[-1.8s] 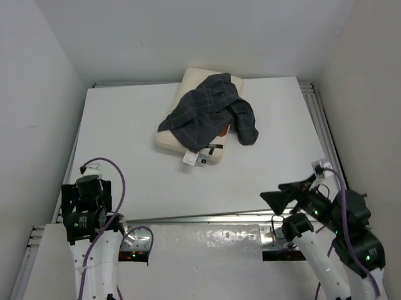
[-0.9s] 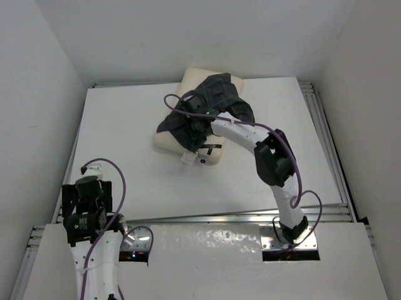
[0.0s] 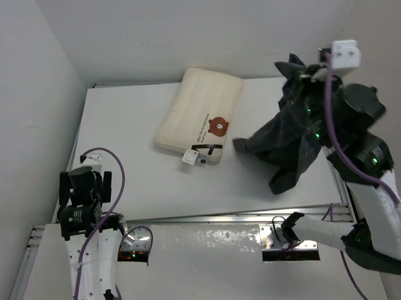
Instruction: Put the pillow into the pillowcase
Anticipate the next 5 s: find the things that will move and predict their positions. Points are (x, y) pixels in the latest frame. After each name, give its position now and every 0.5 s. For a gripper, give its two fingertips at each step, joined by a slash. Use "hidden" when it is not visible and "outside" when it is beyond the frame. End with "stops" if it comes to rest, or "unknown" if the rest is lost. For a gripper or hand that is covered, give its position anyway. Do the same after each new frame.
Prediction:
dark checked pillowcase: (289, 133) (244, 147) (232, 146) (228, 146) (228, 146) (228, 146) (228, 146) (228, 146) (226, 145) (218, 141) (205, 128)
robot's left gripper: (70, 191)/(99, 191) (70, 192)/(99, 191) (71, 193)/(100, 194) (71, 194)/(100, 194) (69, 195)/(99, 195) (69, 159)/(99, 165) (153, 128)/(172, 136) (165, 122)/(178, 123) (167, 126)/(167, 126) (156, 123)/(157, 123) (136, 78)/(137, 79)
robot's right gripper: (298, 70)/(299, 70) (190, 96)/(212, 81) (237, 152)/(245, 147) (239, 167)/(250, 160) (242, 163)/(243, 163) (238, 129)/(252, 124) (211, 126)/(218, 123) (191, 103)/(200, 100) (193, 111)/(198, 109) (210, 100)/(211, 100) (258, 59)/(259, 59)

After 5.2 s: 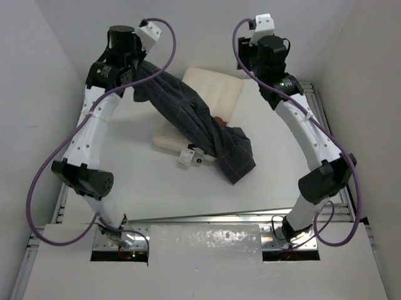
dark checked pillowcase: (197, 120) (193, 116) (183, 114) (146, 104) (157, 127) (182, 151) (182, 151) (182, 151) (182, 151) (182, 151) (184, 143)
robot's left gripper: (126, 56)/(127, 56) (122, 36)/(123, 37) (130, 40)/(131, 40) (77, 15)/(79, 15) (132, 43)/(140, 45) (141, 91)/(163, 103) (112, 156)/(127, 162) (99, 159)/(116, 162) (92, 159)/(110, 161) (91, 160)/(110, 162) (101, 149)/(117, 151)
robot's right gripper: (241, 53)/(256, 51) (171, 132)/(186, 114) (157, 90)/(165, 85) (114, 75)/(114, 74) (173, 82)/(175, 81) (243, 100)/(256, 103) (207, 156)/(219, 150) (160, 201)/(166, 185) (147, 188)/(153, 177) (152, 187)/(153, 186) (148, 160)/(149, 160)

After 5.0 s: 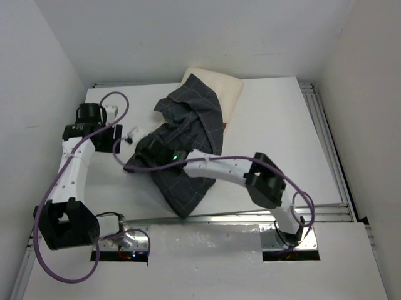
dark checked pillowcase: (184, 144) (184, 129) (182, 130) (183, 131) (183, 131) (184, 131) (184, 131) (183, 132) (182, 132) (182, 132) (183, 120)
robot's left gripper: (101, 149)/(117, 151) (130, 126)/(138, 127) (131, 124)/(144, 128) (137, 134)/(147, 139) (121, 133)/(131, 143) (135, 148)/(141, 156) (138, 147)/(139, 148) (135, 129)/(136, 130) (137, 134)/(137, 134) (134, 128)/(135, 128) (133, 106)/(134, 107)
robot's right gripper: (148, 160)/(148, 159) (150, 118)/(150, 118) (150, 127)/(151, 126) (149, 143)/(150, 142) (154, 147)/(154, 147) (153, 147)/(154, 147) (154, 150)/(155, 150) (150, 152)/(162, 138) (135, 135)/(150, 124) (139, 126)/(146, 122) (186, 110)/(192, 110)

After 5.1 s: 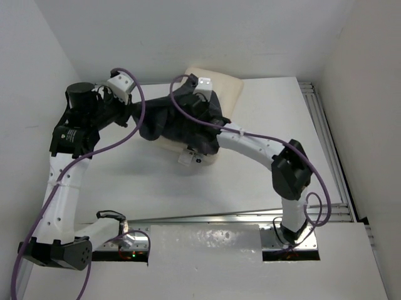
cream pillow with bear print: (198, 114) (198, 114) (198, 114) (198, 114) (198, 114) (198, 114) (198, 114) (198, 114) (199, 114) (176, 126) (176, 134)
dark checked pillowcase: (183, 117) (187, 120) (197, 130) (198, 136) (203, 133) (216, 115) (264, 99) (300, 114) (293, 139) stops
robot's left gripper: (134, 105)/(135, 105) (132, 100)/(133, 100) (149, 98)/(150, 99) (170, 116)/(171, 117) (168, 116)/(169, 117) (163, 110)/(168, 114) (154, 94)/(176, 108) (147, 124)/(166, 130) (165, 132)/(178, 135) (158, 132)/(159, 132) (156, 165)/(169, 162)
robot's right gripper: (194, 105)/(199, 106) (218, 109)/(218, 109) (212, 125)/(231, 110) (172, 140)/(188, 123) (166, 130)/(179, 122) (188, 121)/(188, 120) (315, 41)/(316, 42) (283, 101)/(284, 101) (274, 124)/(274, 125) (272, 127)/(272, 127) (268, 125)/(269, 125)

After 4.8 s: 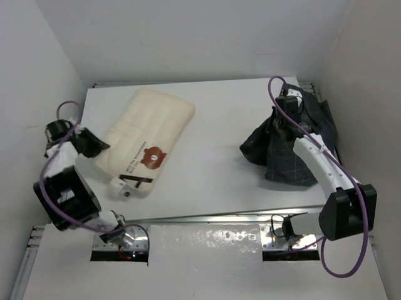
cream pillow with bear print: (145, 141) (204, 128) (204, 131) (204, 133) (191, 140) (171, 148) (171, 148) (171, 150) (172, 155) (184, 167) (185, 163)
dark checked pillowcase: (293, 138) (296, 138) (296, 138) (296, 138) (296, 139) (290, 134) (287, 135) (286, 135) (285, 135) (281, 133) (284, 130)
robot's left gripper: (110, 147)/(112, 145) (175, 145)/(185, 161) (155, 89)/(174, 93) (165, 114)/(170, 114) (127, 145)/(130, 146) (111, 105)/(130, 120) (163, 117)/(174, 129) (173, 120)/(181, 134) (178, 133)/(179, 134) (192, 142)/(193, 143) (188, 134)/(189, 135)
robot's right gripper: (271, 127)/(272, 127) (267, 125)/(268, 125) (270, 128)/(270, 128) (271, 132)/(272, 133) (274, 134)/(274, 134) (257, 120)/(258, 120) (249, 118)/(250, 118) (245, 122)/(246, 122) (244, 123)/(245, 124) (234, 125)/(235, 125) (249, 128)/(250, 128)

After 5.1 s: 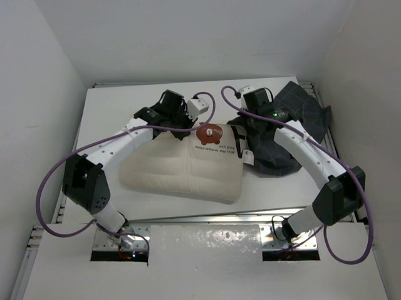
cream pillow with bear print: (184, 161) (187, 143) (187, 141) (182, 161) (181, 169) (181, 169) (181, 169) (180, 166) (178, 163) (178, 163) (179, 156)
dark checked pillowcase: (284, 130) (286, 132) (288, 133) (286, 137) (283, 139) (281, 139) (280, 139) (278, 138) stops
robot's left gripper: (188, 132)/(189, 133) (193, 116)/(194, 117) (191, 117)/(192, 117) (193, 134)/(194, 135) (188, 142)/(190, 142) (188, 141)/(189, 141) (187, 141)/(188, 141) (182, 137)/(184, 137) (180, 133)/(181, 134) stops
robot's right gripper: (251, 129)/(251, 129) (252, 120)/(253, 120) (248, 144)/(249, 144) (226, 166)/(236, 158) (233, 140)/(246, 137) (221, 139)/(236, 137) (219, 137)/(219, 137) (205, 155)/(217, 147) (232, 141)/(236, 140) (236, 157)/(245, 156) (250, 160)/(251, 160)

